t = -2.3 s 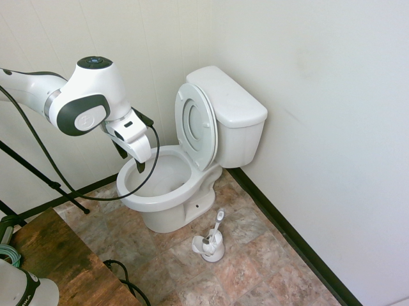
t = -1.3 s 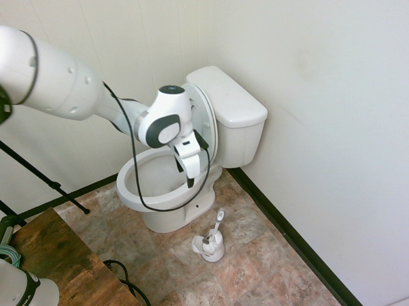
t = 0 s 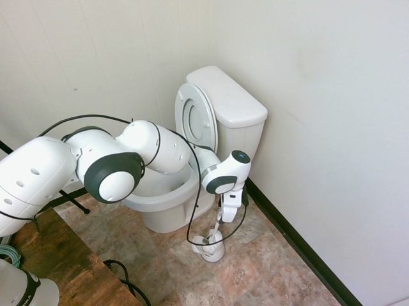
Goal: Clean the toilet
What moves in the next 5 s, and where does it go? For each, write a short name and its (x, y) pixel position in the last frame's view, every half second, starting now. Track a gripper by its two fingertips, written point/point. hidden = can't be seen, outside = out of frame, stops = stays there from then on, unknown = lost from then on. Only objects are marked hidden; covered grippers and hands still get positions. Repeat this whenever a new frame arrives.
white toilet brush: (213, 234) (213, 234) (213, 234) (213, 234) (213, 233) (211, 234) (209, 236) (206, 229) (197, 210) (186, 190) (172, 175)
robot gripper: (219, 207)/(222, 223) (217, 210)/(218, 226) (216, 213)/(218, 226) (217, 217)/(219, 221) (218, 219)/(219, 222) (214, 222)/(215, 225) (209, 224)/(210, 227) (203, 216)/(204, 220) (190, 191)/(191, 196) (174, 169)/(175, 174) (159, 155)/(159, 159)

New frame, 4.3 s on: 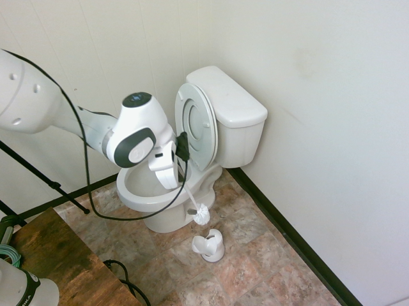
white toilet brush: (192, 197) (178, 182) (165, 167) (153, 154) (162, 156) (170, 161) (168, 160) (159, 162) (153, 178) (170, 174) (164, 162)
robot gripper: (181, 175)/(182, 180) (166, 161)/(166, 166) (151, 148)/(151, 152) (138, 135)/(137, 138) (149, 136)/(147, 139) (157, 140)/(156, 143) (154, 138)/(154, 142) (143, 140)/(142, 143) (135, 160)/(134, 163) (155, 157)/(154, 160) (147, 142)/(147, 145)

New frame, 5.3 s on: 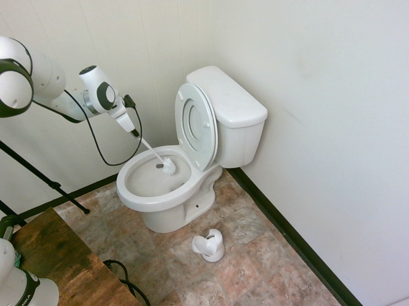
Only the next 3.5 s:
white toilet brush: (157, 154) (161, 145) (182, 200) (191, 218) (195, 223) (200, 227) (203, 230) (207, 234)
robot gripper: (139, 134)/(137, 137) (139, 123)/(137, 126) (164, 175)/(162, 180) (177, 195)/(176, 199) (186, 201)/(185, 205) (194, 207)/(194, 211) (199, 214)/(199, 218) (204, 220)/(204, 224)

